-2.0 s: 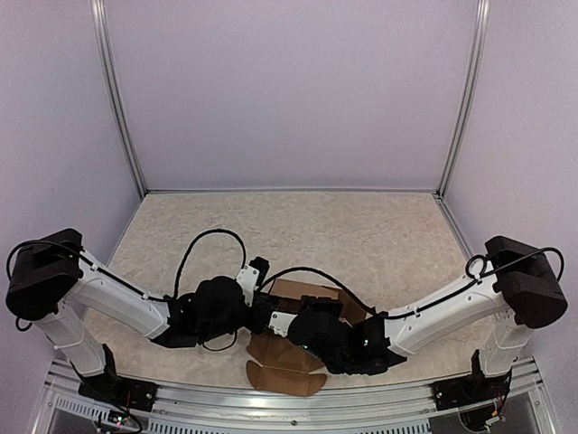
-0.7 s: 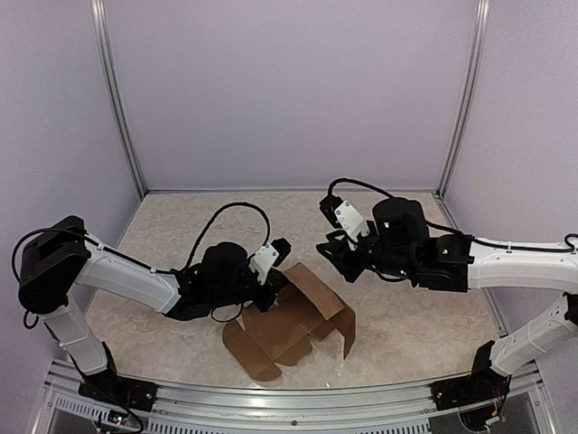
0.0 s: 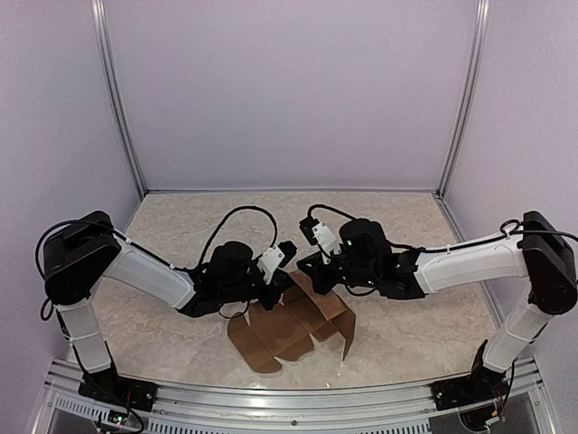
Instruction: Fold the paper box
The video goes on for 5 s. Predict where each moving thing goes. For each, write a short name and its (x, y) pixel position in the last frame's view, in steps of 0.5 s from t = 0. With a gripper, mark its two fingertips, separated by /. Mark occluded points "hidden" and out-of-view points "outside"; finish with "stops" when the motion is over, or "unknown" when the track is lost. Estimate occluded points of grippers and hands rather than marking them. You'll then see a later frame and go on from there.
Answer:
robot's left gripper: (295, 280)/(296, 281) (298, 280)/(300, 283) (295, 286)/(299, 291) (300, 289)/(301, 289) (299, 288)/(300, 289) (299, 288)/(300, 289) (296, 284)/(302, 289) (298, 278)/(305, 284) (300, 280)/(307, 286) (306, 277)/(311, 280) (308, 278)/(309, 279)
robot's right gripper: (299, 264)/(299, 264) (295, 269)/(295, 269) (292, 271)/(292, 271) (291, 272)/(291, 272) (297, 269)/(300, 267) (311, 275)/(311, 275) stops

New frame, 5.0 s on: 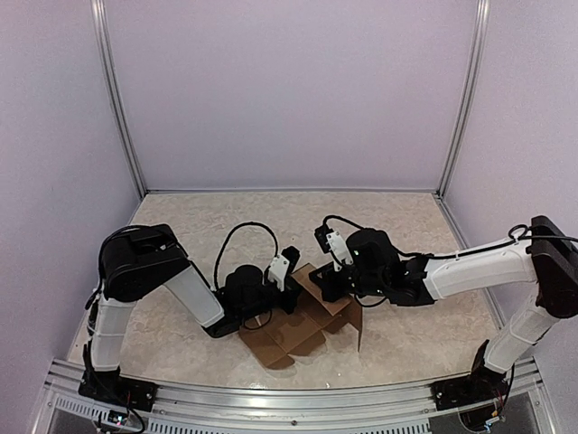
brown cardboard box: (300, 316) (301, 316) (301, 315) (299, 312) (296, 305) (294, 300) (295, 301) (297, 299) (297, 293) (290, 278) (285, 258)
robot's left gripper: (308, 278)/(309, 279) (298, 278)/(307, 284) (302, 281)/(303, 281) (293, 274)/(294, 274) (282, 273)/(283, 274) (279, 273)/(280, 274) (281, 277)/(282, 277) (286, 278)/(287, 278) (291, 279)/(292, 279) (284, 273)/(285, 272) (279, 252)/(280, 252)
robot's right gripper: (310, 277)/(310, 277) (310, 279)/(310, 279) (309, 278)/(309, 278) (317, 272)/(319, 270) (338, 258)/(338, 258) (336, 271)/(336, 271) (330, 272)/(330, 272) (321, 275)/(321, 275) (317, 265)/(317, 265) (318, 254)/(318, 254) (323, 262)/(323, 262)

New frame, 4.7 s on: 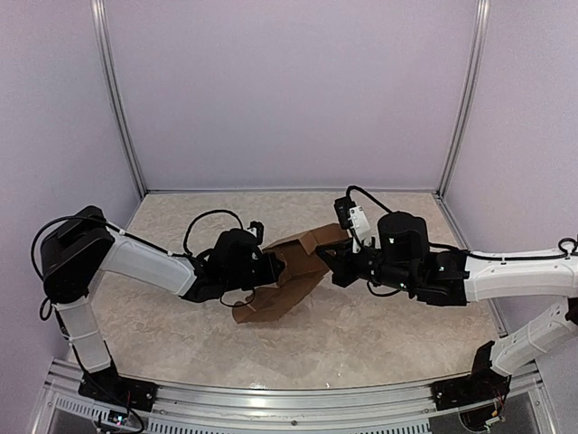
brown cardboard box: (287, 271) (283, 247) (281, 232) (285, 236) (288, 244) (287, 250) (280, 249) (272, 248) (261, 257) (250, 269) (250, 272)
robot's left gripper: (281, 266)/(282, 265) (279, 241)/(280, 241) (284, 233)/(284, 232) (288, 233)/(289, 232) (288, 235)/(289, 235) (286, 236)/(287, 236) (282, 229)/(283, 229) (265, 227)/(266, 227) (246, 219)/(248, 219) (239, 227)/(240, 227) (241, 229)/(243, 230)
robot's right gripper: (317, 250)/(317, 250) (332, 265)/(332, 265) (328, 240)/(328, 240) (314, 229)/(314, 229) (313, 231)/(313, 231) (316, 239)/(316, 239) (335, 240)/(335, 240) (363, 262)/(370, 254) (352, 265)/(360, 255) (352, 256)/(361, 241) (333, 276)/(341, 256)

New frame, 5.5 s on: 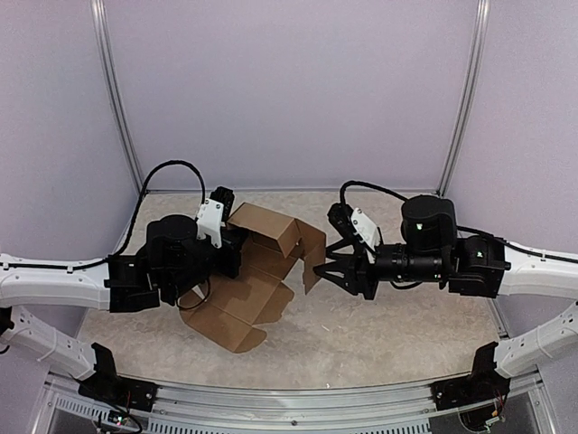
brown cardboard box: (251, 275) (252, 277) (251, 273) (255, 270) (259, 269) (264, 264) (270, 263) (277, 266) (286, 267) (301, 278) (308, 302)
robot's left gripper: (245, 231)/(246, 232) (247, 233)/(248, 234) (248, 228)/(249, 228) (246, 229)/(248, 229) (247, 228)/(249, 228) (245, 229)/(247, 229) (246, 227)/(248, 227) (247, 233)/(266, 236) (243, 237)/(275, 245) (245, 241)/(275, 254) (242, 227)/(259, 232)
robot's right gripper: (316, 269)/(324, 253) (306, 266)/(314, 250) (293, 266)/(303, 252) (284, 249)/(299, 236) (282, 242)/(299, 231) (287, 231)/(295, 227) (291, 227)/(294, 226) (294, 223)/(295, 223) (294, 223)/(295, 223) (307, 237)/(307, 236) (294, 264)/(294, 264)

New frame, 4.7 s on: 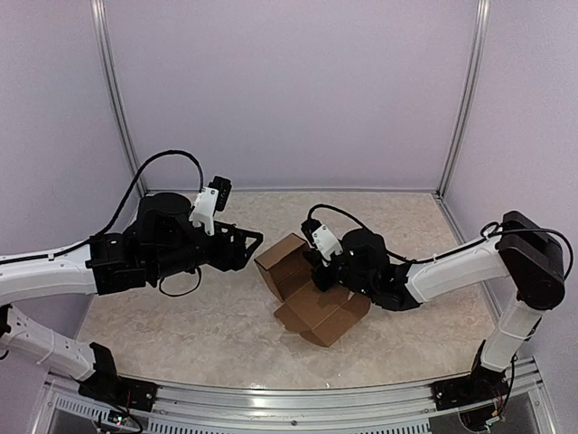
brown cardboard box: (310, 290) (306, 312) (305, 314) (305, 315) (304, 316) (304, 316) (304, 316) (303, 314) (303, 314) (306, 311) (330, 307)
robot's left gripper: (235, 230)/(262, 238) (260, 231)/(264, 232) (275, 237)/(275, 237) (282, 254)/(283, 254) (287, 267)/(287, 267) (291, 269)/(291, 269) (292, 269)/(292, 269) (292, 269)/(292, 269) (290, 269)/(290, 269) (284, 266)/(284, 266) (279, 262)/(280, 262)
robot's right gripper: (305, 253)/(306, 253) (293, 277)/(293, 277) (292, 279)/(292, 279) (294, 281)/(294, 280) (294, 282)/(295, 281) (294, 288)/(297, 284) (288, 286)/(296, 277) (286, 276)/(286, 275) (284, 283)/(292, 275) (293, 285)/(308, 266) (310, 281)/(331, 254)

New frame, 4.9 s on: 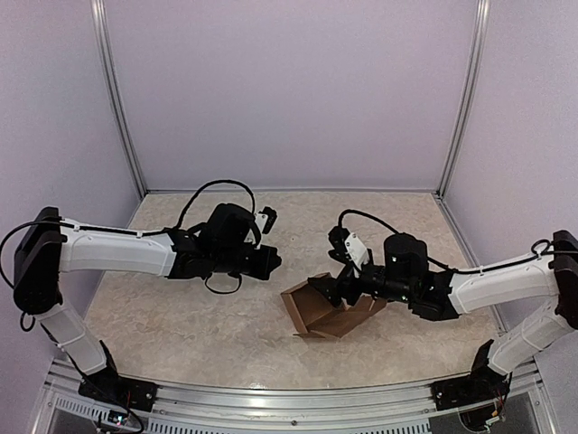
brown cardboard box: (330, 307) (334, 307) (338, 321) (342, 335) (346, 346) (346, 346) (346, 346) (344, 346) (334, 334) (316, 290) (303, 295)
robot's left gripper: (279, 262)/(280, 262) (279, 262)/(280, 262) (298, 259)/(302, 260) (299, 257)/(307, 260) (307, 251)/(322, 259) (294, 264)/(315, 277) (268, 256)/(295, 271) (250, 247)/(277, 259) (242, 240)/(269, 250) (223, 230)/(251, 240) (213, 229)/(242, 238)
robot's right gripper: (309, 280)/(330, 254) (317, 277)/(344, 252) (331, 262)/(365, 247) (348, 248)/(385, 235) (357, 260)/(390, 246) (380, 329)/(405, 321) (383, 369)/(403, 366) (381, 373)/(391, 372) (378, 359)/(378, 359) (356, 307)/(356, 307) (356, 266)/(356, 266)

